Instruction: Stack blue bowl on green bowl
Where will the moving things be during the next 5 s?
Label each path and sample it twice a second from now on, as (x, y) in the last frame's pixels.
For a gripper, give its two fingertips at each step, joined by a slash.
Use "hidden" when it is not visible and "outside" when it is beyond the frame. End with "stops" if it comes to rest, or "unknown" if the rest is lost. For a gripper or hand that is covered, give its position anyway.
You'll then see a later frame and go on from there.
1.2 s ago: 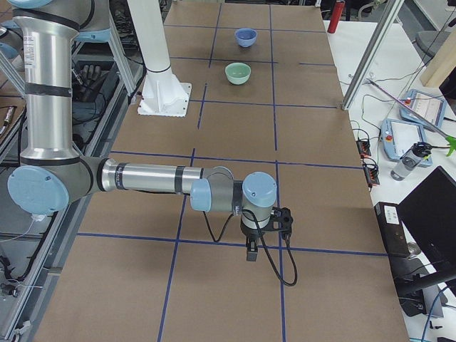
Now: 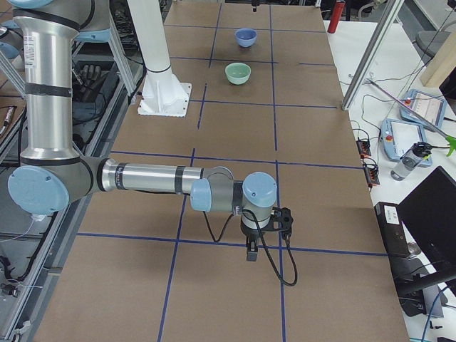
blue bowl: (246, 37) (246, 37) (247, 37) (250, 38) (251, 37) (251, 36) (245, 49) (240, 61) (239, 66) stops
left gripper: (254, 12)/(254, 10) (253, 25)/(253, 22) (252, 32)/(252, 30) (251, 31)/(251, 30) (251, 29)/(250, 28) (250, 28)/(249, 27) (243, 41)/(243, 40) (237, 53)/(236, 52) (236, 58)/(236, 57) (236, 62)/(236, 60) (237, 62)/(237, 59)

